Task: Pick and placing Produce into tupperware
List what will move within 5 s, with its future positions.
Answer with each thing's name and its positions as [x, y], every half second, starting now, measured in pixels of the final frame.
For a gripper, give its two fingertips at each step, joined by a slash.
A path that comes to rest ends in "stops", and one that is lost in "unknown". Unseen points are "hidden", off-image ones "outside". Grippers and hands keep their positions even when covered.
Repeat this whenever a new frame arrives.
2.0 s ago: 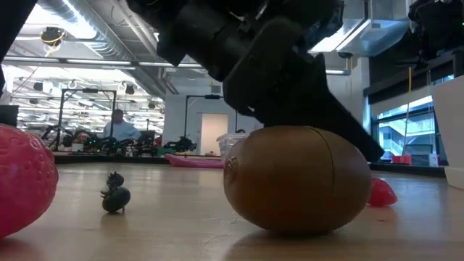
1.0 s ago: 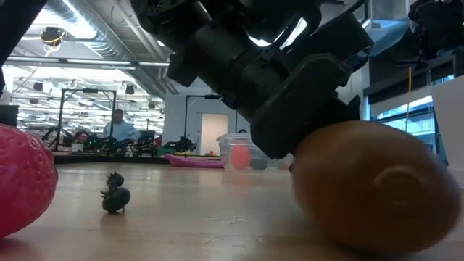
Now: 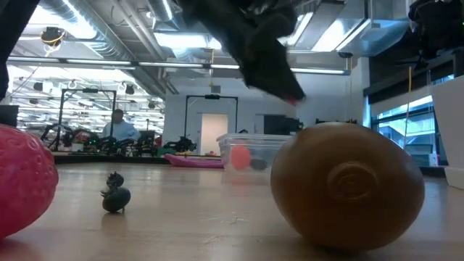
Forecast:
red toy strawberry with green top: [291, 98] [265, 126] [246, 154] [246, 162] stops
dark toy blueberry: [115, 181] [115, 181] [115, 181] [115, 181] [115, 181] [115, 181] [115, 181] [115, 181] hidden hidden [142, 165]
robot's left gripper: [298, 101]/[302, 99] [254, 112]/[259, 111] [249, 149]/[257, 149] [254, 115]/[260, 112] [222, 29]/[221, 16] [183, 79]/[178, 64] [128, 126]/[112, 117] [136, 154]/[124, 150] [132, 187]/[118, 188] [122, 195]/[112, 196] [125, 193]/[120, 193]

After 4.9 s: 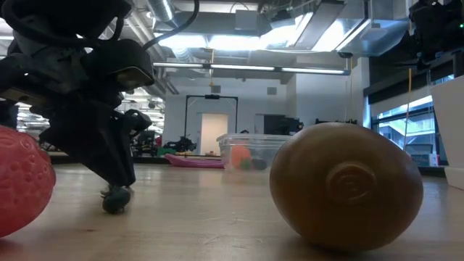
dark toy blueberry: [122, 179] [221, 108] hidden hidden hidden hidden hidden hidden hidden hidden hidden
robot's left gripper: [118, 196]/[113, 197] [231, 113]/[231, 111] [257, 102]/[257, 102] [256, 125]/[256, 125] [246, 22]/[247, 20] [231, 5]/outside [216, 14]/outside [190, 85]/[155, 72] [185, 139]/[126, 137] [171, 158]/[111, 161] [157, 170]/[103, 175]

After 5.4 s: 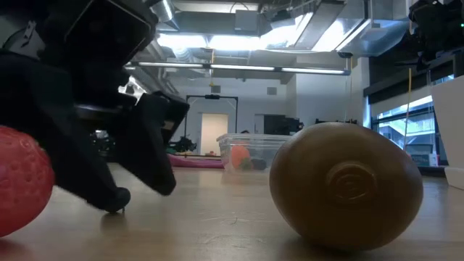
robot's left gripper: [169, 190]/[118, 198] [147, 227]/[102, 240] [133, 245]/[100, 256] [116, 254]/outside outside outside [129, 221]/[122, 221] [261, 96]/[261, 94] [266, 96]/[267, 95] [268, 133]/[270, 132] [269, 112]/[276, 108]

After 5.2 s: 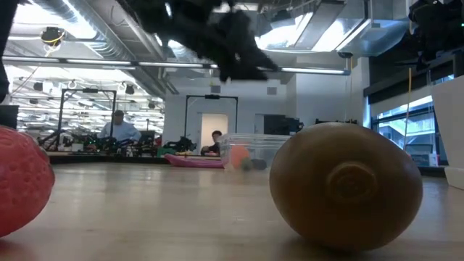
small yellow toy banana: hidden hidden hidden hidden hidden hidden [62, 165] [188, 94] [261, 79] [272, 126] [270, 143]
robot's left gripper: [269, 80]/[277, 70] [180, 55]/[172, 38] [100, 88]/[64, 79] [76, 153]/[15, 153] [52, 185]/outside [42, 186]/[9, 190] [41, 182]/[40, 182] [178, 99]/[177, 98] [279, 59]/[280, 59] [276, 127]/[277, 127] [273, 129]/[276, 128]

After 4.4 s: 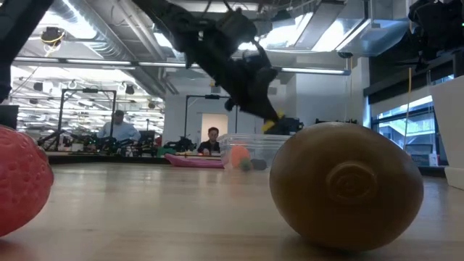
small yellow toy banana: [273, 122] [270, 143] hidden hidden hidden hidden hidden hidden hidden hidden hidden
robot's left gripper: [276, 119]/[276, 119] [274, 132]/[278, 132] [248, 70]/[252, 67] [133, 56]/[141, 46] [52, 83]/[79, 88] [13, 143]/[51, 148] [6, 157]/[46, 161] [2, 175]/[41, 176] [9, 175]/[37, 176] [28, 171]/[45, 172] [212, 60]/[215, 43]

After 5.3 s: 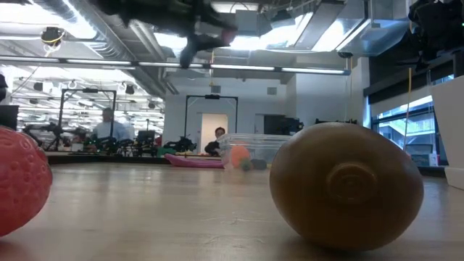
small red toy berry: [228, 35] [251, 98] [261, 127] [261, 130] hidden hidden hidden hidden hidden hidden hidden
robot's left gripper: [233, 44]/[237, 32] [259, 111]/[267, 105] [261, 138]/[270, 133] [260, 139]/[271, 133] [261, 138]/[272, 131] [256, 118]/[267, 109] [158, 70]/[162, 53] [64, 91]/[36, 74] outside outside outside

